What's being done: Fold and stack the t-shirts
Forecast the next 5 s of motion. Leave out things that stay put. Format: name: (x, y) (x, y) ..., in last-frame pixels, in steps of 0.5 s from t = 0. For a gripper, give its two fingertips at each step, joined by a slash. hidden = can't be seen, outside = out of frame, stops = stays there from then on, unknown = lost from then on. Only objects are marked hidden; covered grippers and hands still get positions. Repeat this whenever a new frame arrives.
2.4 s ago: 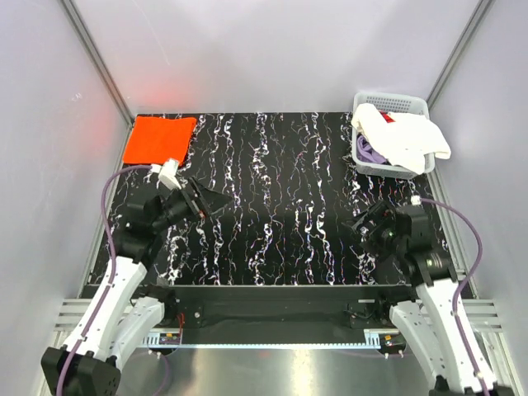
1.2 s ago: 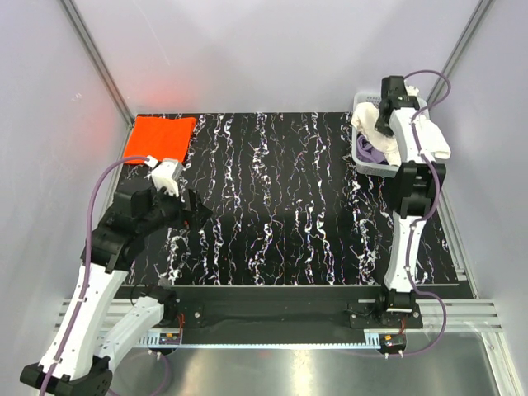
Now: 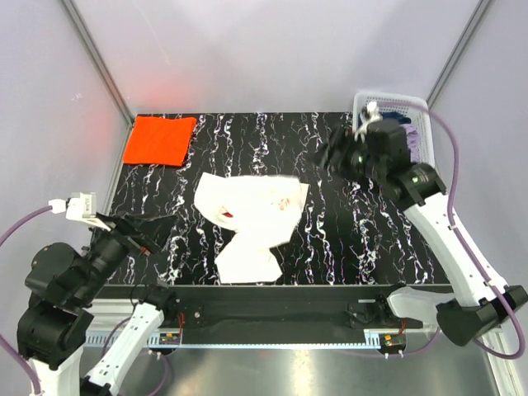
white t-shirt with red print: (252, 221) (252, 223) (252, 223) (252, 223) (252, 223) (251, 222) (243, 220) (229, 217) (226, 217) (219, 214) (237, 195)
robot's left gripper: (152, 213)/(176, 212) (203, 219)/(223, 211) (225, 200)/(244, 193) (266, 226)/(279, 230) (285, 234)/(298, 241) (287, 238)/(287, 238) (215, 158)/(216, 158) (176, 187)/(176, 187) (173, 184)/(173, 184) (154, 177)/(154, 176) (56, 190)/(56, 190)
robot's right gripper: (308, 159)/(328, 168) (309, 231)/(325, 239) (292, 199)/(312, 205) (321, 209)/(339, 217) (336, 227)/(353, 236) (336, 233)/(352, 241) (307, 235)/(321, 243) (280, 197)/(294, 205) (296, 205)/(310, 211) (307, 199)/(307, 199) (412, 111)/(412, 111)

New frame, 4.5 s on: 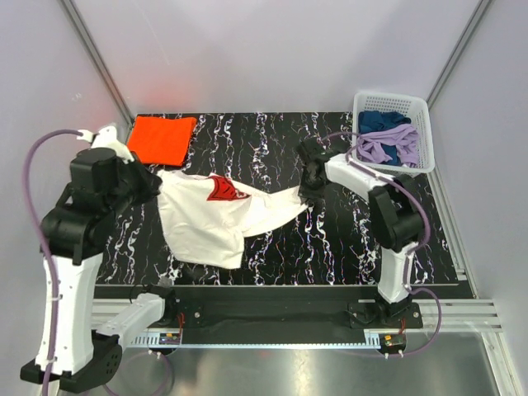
white t-shirt with red print: (218, 215) (236, 196) (230, 165) (228, 173) (236, 203) (240, 214) stops
robot's left gripper: (158, 178)/(158, 178) (59, 189)/(59, 189) (103, 126)/(103, 125) (114, 143)/(114, 143) (124, 187)/(125, 187) (149, 147)/(149, 147) (175, 123)/(180, 121) (153, 174)/(176, 164) (157, 240)/(166, 229) (164, 235)/(169, 230) (165, 241)/(171, 234)
robot's right gripper: (304, 203)/(304, 203) (407, 109)/(407, 109) (352, 90)/(352, 90) (349, 126)/(349, 126) (349, 199)/(349, 199) (348, 190)/(348, 190) (334, 188)/(340, 189) (329, 180)/(344, 185) (323, 182)/(333, 186) (324, 188)/(334, 192) (325, 189)/(334, 193)

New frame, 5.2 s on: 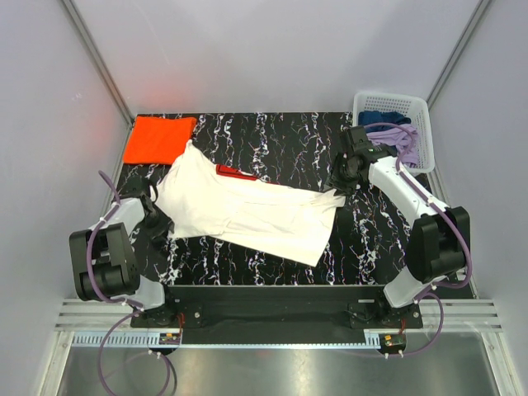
robot's left gripper: (164, 238)/(171, 232) (167, 234)/(171, 231) (166, 229)/(166, 229) (149, 208)/(149, 208) (153, 205)/(153, 205) (157, 205)/(157, 205) stops
robot's right gripper: (325, 190)/(335, 194) (325, 190)/(334, 194) (325, 193)/(335, 198) (337, 187)/(345, 195) (330, 185)/(335, 190) (328, 183)/(333, 188) (329, 183)/(334, 187) (329, 183)/(334, 187) (331, 184)/(334, 187) (334, 185)/(337, 186) (330, 187)/(335, 189)

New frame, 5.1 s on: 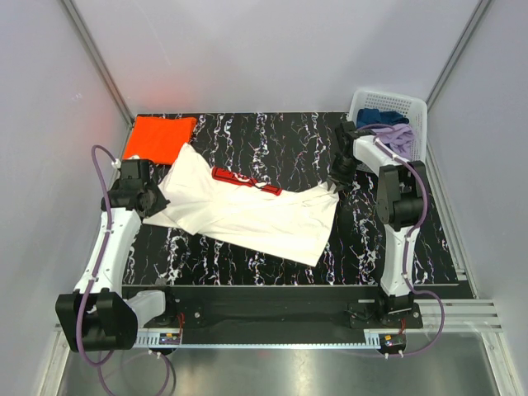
white t-shirt with red print: (243, 210) (243, 210) (245, 209) (249, 207) (250, 202) (244, 201) (233, 212) stops
robot's left gripper: (161, 206)/(161, 206) (161, 207)/(161, 207) (162, 208)/(162, 208) (159, 203)/(159, 203) (141, 167)/(141, 167) (130, 171)/(130, 171) (155, 222)/(155, 222) (160, 218)/(160, 218) stops
robot's right gripper: (330, 189)/(335, 191) (335, 191)/(337, 192) (342, 188)/(342, 188) (356, 178)/(356, 178) (356, 157)/(356, 157) (329, 168)/(329, 168) (314, 232)/(314, 232) (307, 225)/(315, 232) (311, 231)/(319, 239) (312, 229)/(319, 236) (313, 233)/(319, 240)

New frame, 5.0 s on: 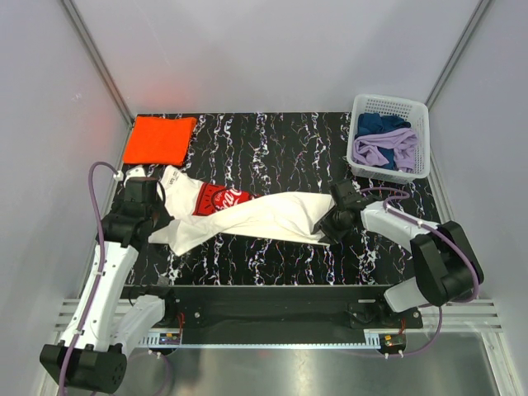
white t-shirt with red print: (233, 212) (234, 211) (240, 205) (239, 192) (177, 156) (201, 181) (233, 213) (253, 227) (241, 202) (225, 186) (212, 139)
robot's left gripper: (164, 217)/(164, 217) (164, 210)/(164, 210) (153, 180)/(153, 180) (118, 142)/(118, 142) outside outside outside (152, 150)/(152, 150) (140, 123)/(140, 123) (122, 103)/(122, 103) (46, 91)/(46, 91)
robot's right gripper: (313, 233)/(319, 240) (317, 231)/(317, 231) (322, 196)/(322, 196) (348, 138)/(348, 138) (365, 90)/(365, 90) (443, 117)/(443, 117) (358, 97)/(358, 97) (305, 131)/(305, 131) (298, 103)/(298, 103) (302, 105)/(302, 105) (345, 49)/(345, 49)

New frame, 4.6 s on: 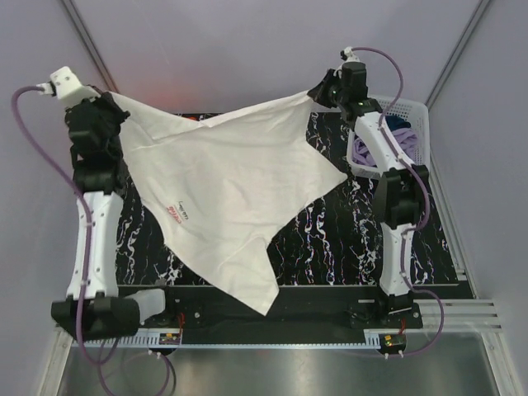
white t-shirt with red print: (221, 183) (211, 140) (216, 206) (233, 207) (228, 184) (218, 168) (237, 196) (257, 224) (247, 206) (243, 197) (243, 196)
robot's left gripper: (105, 92)/(105, 92) outside outside (124, 128)/(124, 128) (116, 107)/(116, 107) (28, 56)/(28, 56) outside (78, 99)/(78, 99) (140, 129)/(140, 129) (146, 128)/(146, 128) (147, 126)/(147, 126)
robot's right gripper: (310, 93)/(310, 93) (399, 36)/(399, 36) (416, 66)/(416, 66) (323, 104)/(323, 104) (293, 102)/(293, 102) (346, 53)/(346, 53) (474, 96)/(474, 96) (352, 71)/(352, 71) (301, 111)/(301, 111) (293, 102)/(293, 102) (302, 102)/(302, 102)

